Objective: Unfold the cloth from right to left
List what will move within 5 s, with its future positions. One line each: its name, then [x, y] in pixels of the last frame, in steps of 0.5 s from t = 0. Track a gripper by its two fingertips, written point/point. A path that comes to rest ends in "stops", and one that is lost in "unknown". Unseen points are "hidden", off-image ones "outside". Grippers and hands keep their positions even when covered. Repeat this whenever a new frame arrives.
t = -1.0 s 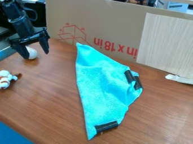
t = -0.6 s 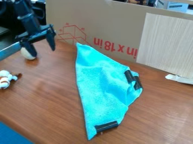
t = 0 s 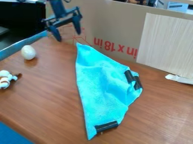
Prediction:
turquoise cloth with black tape: [103, 88] [103, 88] [103, 88] [103, 88] [103, 88] [103, 88] [103, 88] [101, 87] [98, 86] [96, 84] [84, 85]
black robot gripper: [60, 41]/[79, 35] [83, 49]/[103, 41] [102, 67]/[124, 60] [119, 75]/[139, 70] [125, 80]/[144, 75] [124, 81]/[141, 77] [129, 81]/[134, 80] [107, 77]/[112, 75] [86, 72]/[89, 70] [64, 67]/[67, 65] [41, 71]/[45, 68]

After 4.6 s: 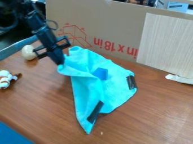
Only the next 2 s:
turquoise cloth with black tape: [95, 84] [82, 85] [68, 87] stops
blue arch block: [97, 78] [94, 78] [92, 78] stops
white and brown plush toy: [6, 79] [4, 80] [2, 81] stops
black robot gripper: [60, 66]/[63, 64] [37, 72]/[40, 69] [14, 78]/[18, 74] [14, 77]/[22, 74] [14, 74]/[32, 72]

